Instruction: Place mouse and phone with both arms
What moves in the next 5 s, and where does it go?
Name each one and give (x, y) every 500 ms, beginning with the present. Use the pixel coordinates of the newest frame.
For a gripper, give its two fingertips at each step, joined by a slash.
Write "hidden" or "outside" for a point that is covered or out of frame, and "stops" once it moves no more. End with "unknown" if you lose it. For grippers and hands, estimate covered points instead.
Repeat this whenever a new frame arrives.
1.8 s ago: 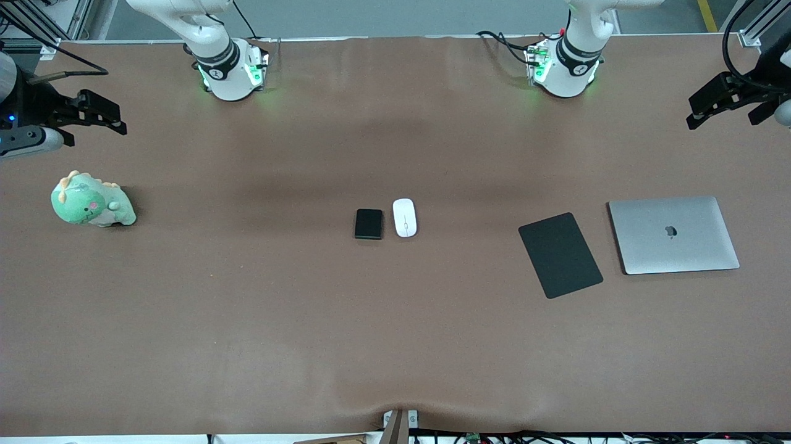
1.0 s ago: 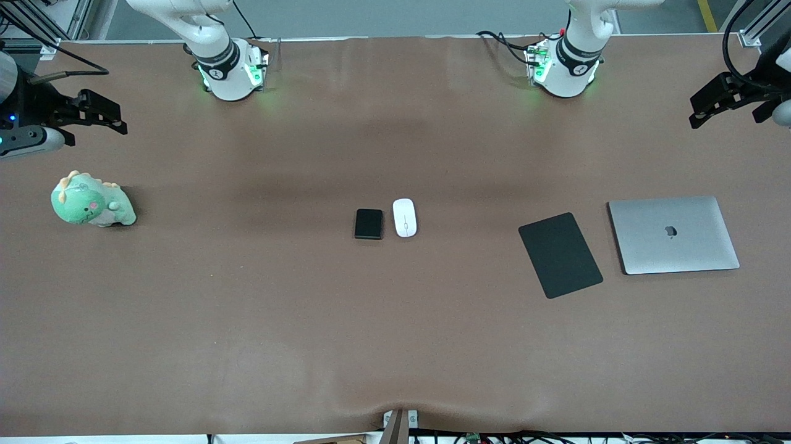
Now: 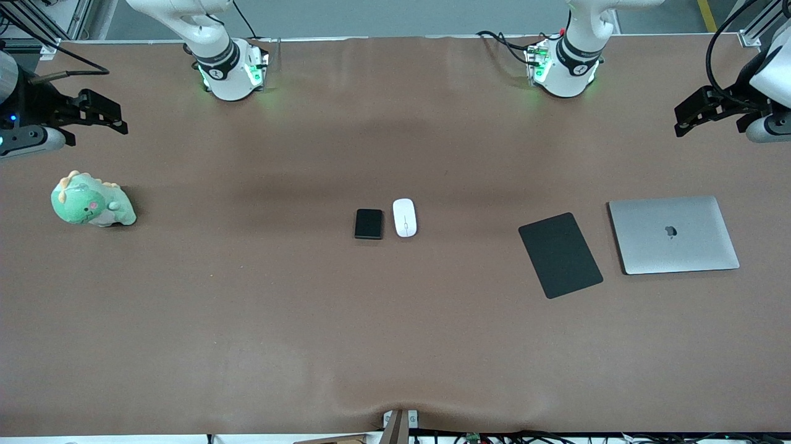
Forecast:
robot's left gripper: (679, 132)/(737, 128) (657, 133)/(712, 133) (547, 166)/(596, 173) (451, 183)/(493, 185) (418, 194)/(455, 193) (403, 206)/(436, 203) (390, 209)/(421, 204) (391, 213)/(422, 208) (393, 214)/(422, 208) (394, 217)/(419, 212) (397, 221)/(416, 218)
robot's right gripper: (77, 141)/(125, 130) (78, 141)/(125, 130) (79, 141)/(126, 129) (79, 141)/(126, 129) (78, 141)/(126, 130) (81, 144)/(128, 133) (87, 151)/(133, 140) (98, 162)/(142, 151) (107, 170)/(149, 160) (119, 177)/(160, 166) (141, 185)/(180, 176)

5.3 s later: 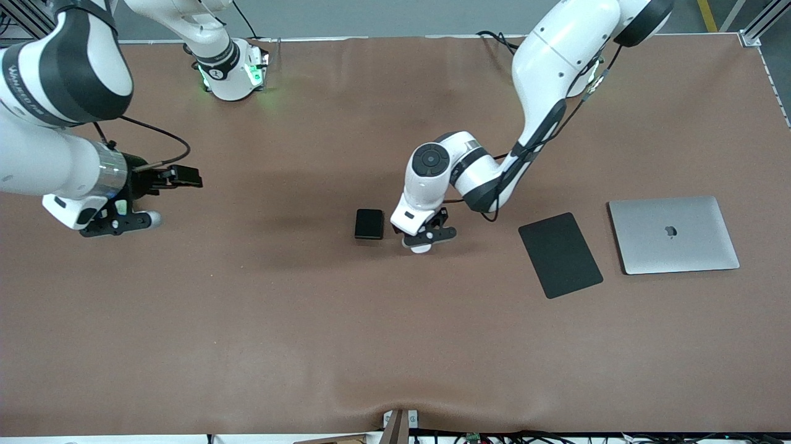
white computer mouse: (418, 234) (478, 245) hidden (568, 249) (576, 249) (578, 247) (576, 246) (572, 247) (568, 249) stops
robot's left gripper: (407, 234)/(427, 230) (466, 242)/(489, 238) (532, 250)/(555, 245) (559, 254)/(580, 248) (574, 252)/(594, 247) (571, 248)/(591, 243) (568, 248)/(588, 243) (568, 248)/(589, 245) (558, 249)/(578, 247) (549, 254)/(577, 251) (568, 262)/(607, 258)
robot's right gripper: (161, 190)/(201, 183) (197, 201)/(236, 197) (236, 211)/(274, 207) (267, 214)/(305, 211) (293, 225)/(329, 222) (324, 227)/(358, 225) (341, 230)/(373, 228) (351, 226)/(382, 226) stops

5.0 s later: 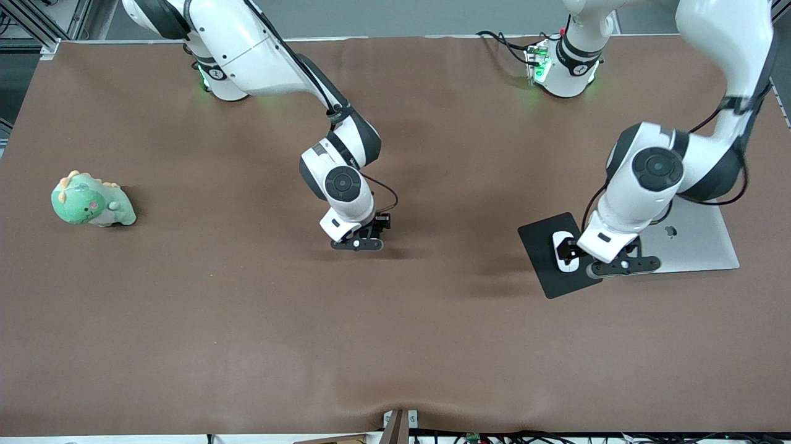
small black phone: (368, 223) (348, 227) (316, 224) (279, 218) (242, 212) (208, 210) (188, 210) stops
robot's left gripper: (567, 262)/(606, 258) (599, 246)/(647, 237) (603, 219)/(655, 209) (605, 195)/(657, 185) (624, 160)/(677, 152) (661, 125)/(718, 122) (674, 116)/(729, 112) (681, 116)/(736, 111) (690, 117)/(744, 111) stops
robot's right gripper: (355, 227)/(380, 227) (338, 225)/(364, 229) (305, 224)/(331, 229) (259, 219)/(285, 223) (230, 212)/(256, 216) (196, 210)/(221, 212) (169, 212)/(194, 211) (170, 212)/(195, 211) (172, 212)/(195, 211) (170, 211)/(198, 210) (152, 213)/(183, 208)

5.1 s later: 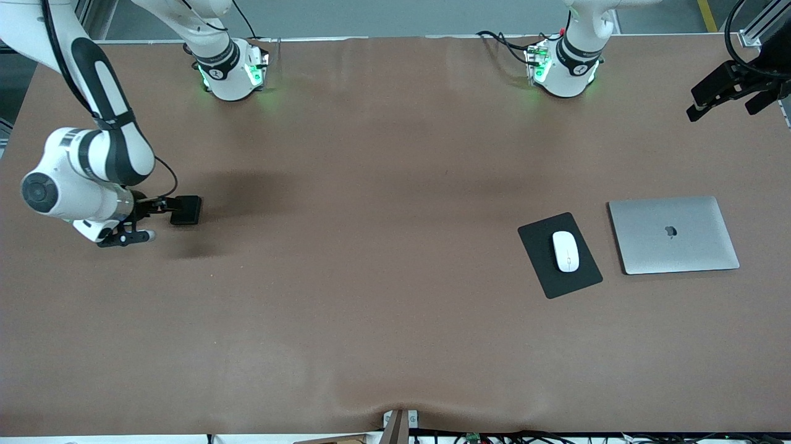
robot's right gripper: (149, 213)/(180, 208) (121, 204)/(156, 196) (94, 195)/(132, 186) (63, 185)/(106, 173) (60, 164)/(105, 147) (48, 136)/(96, 119) (69, 136)/(117, 122) (62, 138)/(111, 125) (45, 143)/(96, 132) (43, 142)/(93, 130) (42, 133)/(93, 122)

